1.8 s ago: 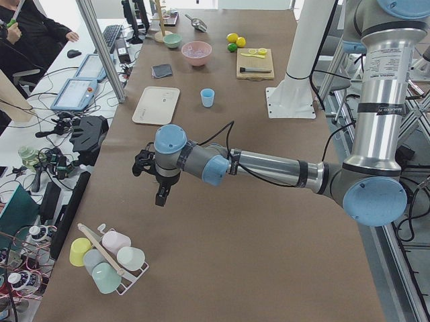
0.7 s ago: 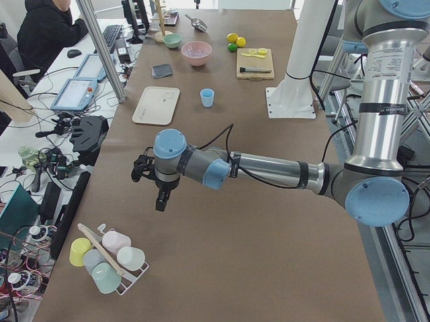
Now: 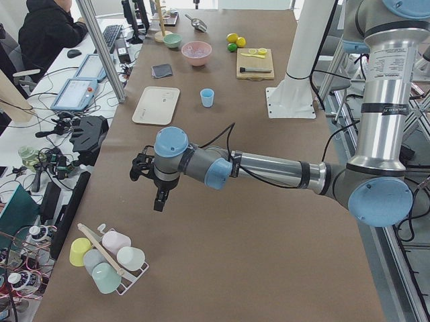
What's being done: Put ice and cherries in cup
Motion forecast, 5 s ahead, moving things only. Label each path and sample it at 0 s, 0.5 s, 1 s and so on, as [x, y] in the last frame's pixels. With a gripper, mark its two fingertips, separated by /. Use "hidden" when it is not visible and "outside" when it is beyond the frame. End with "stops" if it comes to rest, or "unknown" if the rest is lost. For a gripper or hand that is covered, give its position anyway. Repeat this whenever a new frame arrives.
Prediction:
left gripper: [158, 211]/[160, 206] [156, 210]/[158, 205] [155, 210]/[157, 206] [155, 211]/[157, 206] [154, 216]/[156, 211] [152, 219]/[154, 214] [150, 222]/[152, 217] [149, 224]/[151, 219] stops
right gripper: outside [186, 30]/[183, 25] [188, 39]/[185, 34] [192, 52]/[189, 48] [191, 55]/[188, 50] [190, 55]/[188, 50] [190, 55]/[188, 50] [189, 54]/[188, 50] [189, 54]/[188, 51] [189, 52]/[189, 50] [188, 51]/[188, 48]

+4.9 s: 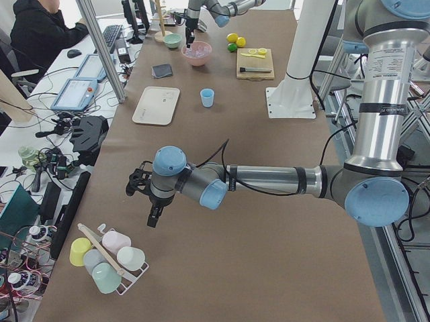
clear ice cube: [188, 47] [188, 61] [188, 75] [198, 87] hidden hidden hidden hidden hidden hidden hidden
right gripper: [188, 48]/[188, 45] [188, 62]/[188, 59] [188, 76]/[189, 73] [197, 87]/[198, 85] [200, 89]/[200, 86] [202, 90]/[203, 87] [205, 91]/[205, 87] [191, 63]/[190, 59] [186, 53]/[184, 49] stops

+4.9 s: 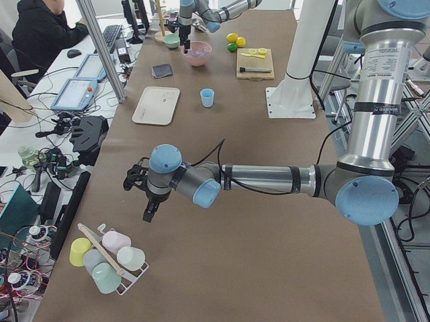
right gripper: [185, 53]/[183, 48] [190, 55]/[187, 50] [194, 57]/[191, 51] [195, 57]/[191, 52] [193, 57]/[190, 52] [191, 57]/[188, 52] [190, 57]/[187, 52] stops

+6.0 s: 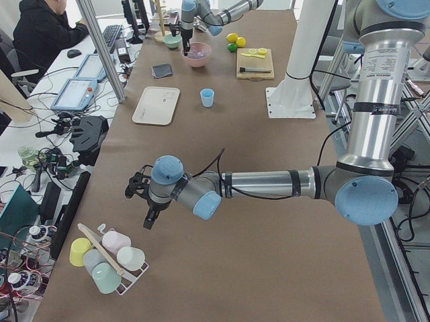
clear ice cube: [186, 54] [184, 48] [186, 58] [192, 77] [197, 87] [201, 87] [204, 88] [206, 90] hidden hidden hidden
right gripper: [185, 56]/[185, 53] [184, 50]/[184, 47] [186, 59]/[186, 56] [192, 77]/[192, 75] [197, 87]/[197, 85] [201, 88]/[201, 85] [204, 89]/[204, 86] [206, 90]/[206, 88] [206, 90]/[205, 87] [197, 75]/[196, 71] [192, 59]/[190, 54]

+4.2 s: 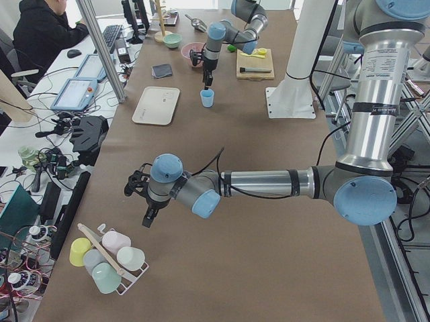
left gripper: [145, 227]/[147, 221] [144, 226]/[147, 220] [142, 221]/[144, 216] [140, 215]/[142, 210] [140, 213]/[142, 209] [141, 215]/[143, 210] [141, 214]/[143, 210] [141, 214]/[143, 209] [142, 215]/[144, 210] [142, 217]/[144, 212] [143, 219]/[145, 214]
right gripper: [206, 90]/[205, 87] [191, 63]/[189, 59] [195, 57]/[191, 52] [199, 56]/[196, 51] stops

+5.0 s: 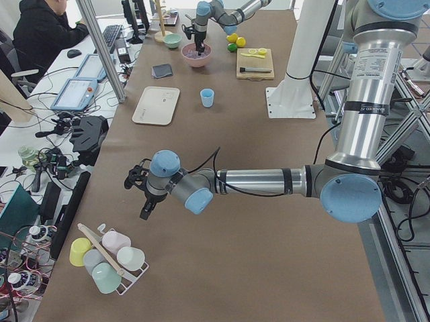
clear ice cube: [200, 55] [200, 55] [199, 54] [198, 53] [197, 51] [196, 54] [196, 68] [201, 83] hidden hidden hidden
left gripper: [143, 219]/[145, 214] [143, 218]/[145, 213] [143, 218]/[145, 213] [144, 218]/[146, 213] [144, 218]/[146, 214] [144, 218]/[146, 214] [145, 218]/[147, 213] [145, 217]/[147, 212] [144, 213]/[146, 208] [143, 209]/[145, 204] [142, 206]/[144, 201]
right gripper: [200, 56]/[198, 52] [199, 55]/[199, 52] [199, 55]/[199, 52] [198, 54]/[198, 51] [197, 51]/[196, 48] [196, 54]/[195, 52] [196, 69]/[196, 66] [201, 84]/[201, 81] [202, 86]/[202, 83] stops

